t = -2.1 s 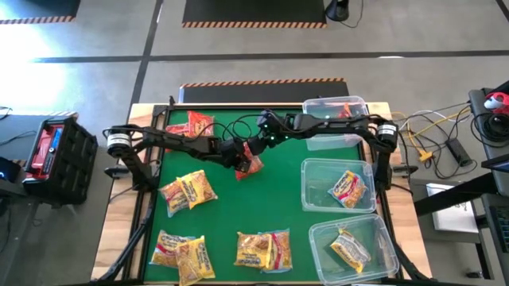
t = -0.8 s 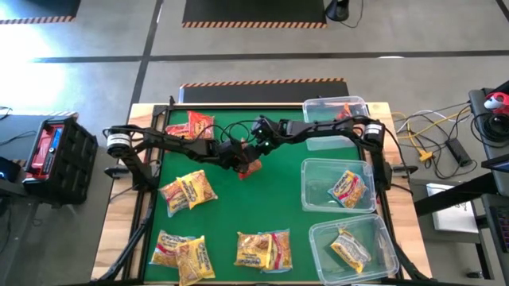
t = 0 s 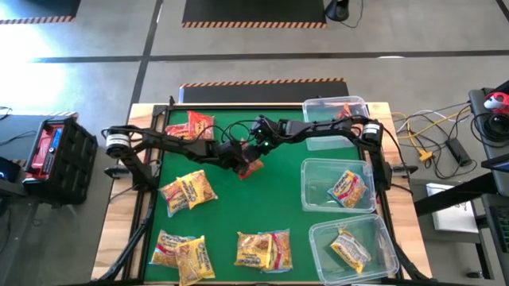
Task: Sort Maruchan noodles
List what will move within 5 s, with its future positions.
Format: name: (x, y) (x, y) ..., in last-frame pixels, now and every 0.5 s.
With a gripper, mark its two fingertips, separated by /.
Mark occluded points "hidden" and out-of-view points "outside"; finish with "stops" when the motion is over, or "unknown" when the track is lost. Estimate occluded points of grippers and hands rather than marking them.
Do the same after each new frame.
red noodle packet: (248, 160) (249, 161) (259, 134) (269, 107) (295, 85) (320, 87) (330, 99) (335, 109) (339, 117) (338, 119) (338, 122)
robot's left gripper: (235, 162)/(241, 165) (230, 158)/(236, 161) (222, 160)/(228, 162) (221, 157)/(227, 160) stops
robot's right gripper: (247, 157)/(250, 155) (250, 156)/(251, 155) (254, 144)/(255, 143) (268, 115)/(269, 114) (298, 77)/(300, 76) (325, 95)/(328, 94) (336, 106)/(338, 105) (340, 114)/(342, 113) (343, 117)/(345, 116) (346, 121)/(348, 119) (343, 122)/(345, 120)

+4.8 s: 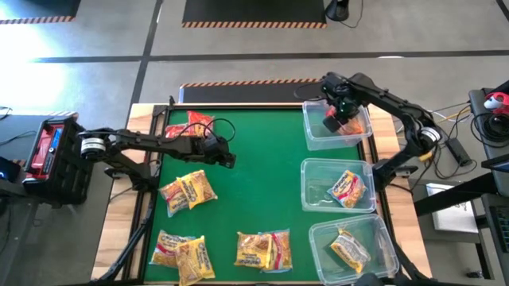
yellow noodle packet: (197, 188) (197, 188) (197, 188) (197, 188) (197, 188) (197, 188) (198, 188) (207, 180) (215, 173) stops
robot's left gripper: (221, 156)/(227, 157) (221, 155)/(228, 157) (219, 149)/(226, 151) (204, 127)/(212, 129) (196, 144)/(203, 147) (182, 185)/(190, 187) (182, 195)/(190, 196) (197, 191)/(204, 190) (210, 179)/(216, 179) (192, 172)/(198, 170) (201, 173)/(206, 171)
robot's right gripper: (344, 121)/(346, 120) (341, 122)/(345, 119) (341, 106)/(345, 103) (300, 93)/(302, 92) (278, 114)/(279, 112) (265, 134)/(266, 131) (263, 143)/(263, 141) (257, 145)/(258, 143) (256, 145)/(257, 143) (250, 155)/(251, 153) (244, 156)/(245, 154)

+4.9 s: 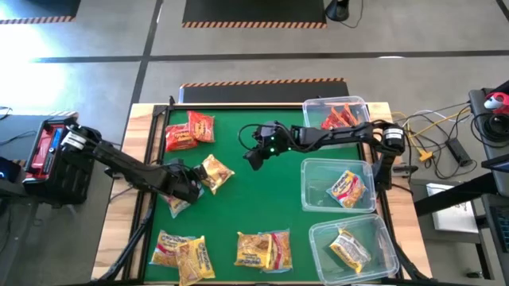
yellow noodle packet: (215, 173) (232, 169) (249, 165) (249, 165) (249, 165) (249, 165) (250, 165) (252, 163) (254, 161) (258, 165) (261, 168)
blue-edged noodle packet: (183, 197) (196, 195) (210, 193) (194, 204) stops
robot's left gripper: (196, 173)/(202, 171) (222, 171)/(228, 170) (234, 173)/(240, 173) (206, 186)/(213, 187) (219, 165)/(224, 165) (226, 169)/(232, 168) (235, 169)/(241, 168) (242, 165)/(247, 164) (244, 163)/(248, 162) (247, 163)/(248, 163) (249, 169)/(249, 169)
robot's right gripper: (244, 156)/(246, 154) (245, 156)/(246, 154) (254, 162)/(256, 160) (256, 160)/(257, 158) (260, 154)/(262, 152) (263, 162)/(264, 159) (264, 165)/(266, 162) (265, 165)/(266, 162) (265, 164)/(266, 162) (270, 163)/(271, 161) (270, 156)/(272, 151)

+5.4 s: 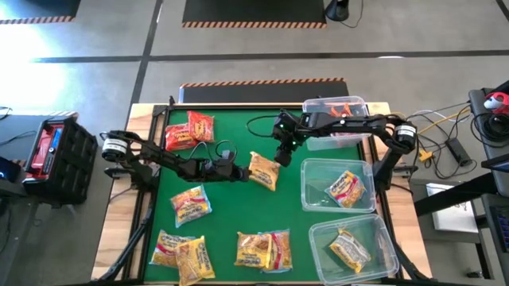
yellow noodle packet: (264, 171) (269, 177) (274, 183) (278, 188) (277, 185) (277, 182) (274, 181) (276, 172) (284, 180) (295, 193) (315, 214)
robot's left gripper: (252, 172)/(252, 172) (257, 184)/(257, 184) (267, 185)/(267, 185) (274, 178)/(274, 178) (276, 172)/(276, 172) (277, 169)/(277, 169) (276, 165)/(276, 165) (256, 164)/(259, 167) (242, 165)/(245, 168) (237, 162)/(240, 166) (236, 159)/(240, 164)
robot's right gripper: (276, 157)/(278, 151) (276, 165)/(276, 160) (276, 167)/(274, 161) (277, 172)/(273, 164) (282, 177)/(278, 169) (284, 180)/(280, 174) (282, 177)/(280, 174) (284, 170)/(283, 166) (285, 165)/(285, 162) (301, 191)/(302, 188) (342, 231)/(345, 228)

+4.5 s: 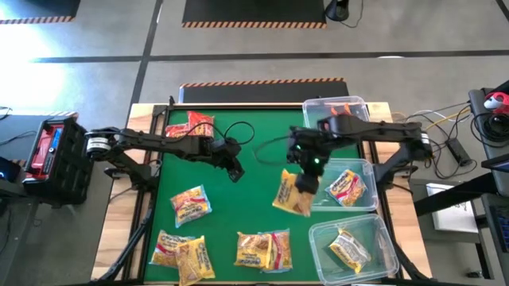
yellow noodle packet: (295, 193) (315, 214) (335, 235) (347, 247) stops
robot's right gripper: (301, 191)/(302, 188) (342, 231)/(345, 228) (364, 235)/(367, 231) (369, 233)/(373, 230) (369, 244)/(376, 235) (342, 247)/(347, 240) (334, 247)/(341, 239) (334, 248)/(341, 240) (336, 250)/(343, 244) (337, 247)/(345, 241) (334, 249)/(343, 245)

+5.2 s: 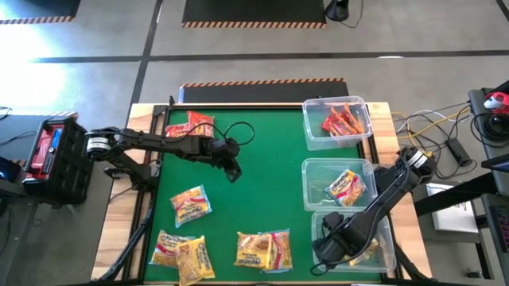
robot's left gripper: (234, 160)/(237, 165) (234, 160)/(237, 165) (234, 160)/(237, 165) (237, 160)/(241, 164) (240, 143)/(245, 145) (234, 124)/(239, 125) (210, 110)/(216, 111) (189, 113)/(195, 114) (187, 124)/(192, 124) (190, 124)/(195, 123) (197, 125)/(202, 124)
robot's right gripper: (335, 247)/(344, 243) (336, 245)/(345, 241) (328, 236)/(337, 232) (310, 200)/(317, 194) (307, 156)/(313, 148) (291, 123)/(297, 116) (282, 124)/(288, 118) (283, 109)/(290, 105) (285, 106)/(292, 102) stops

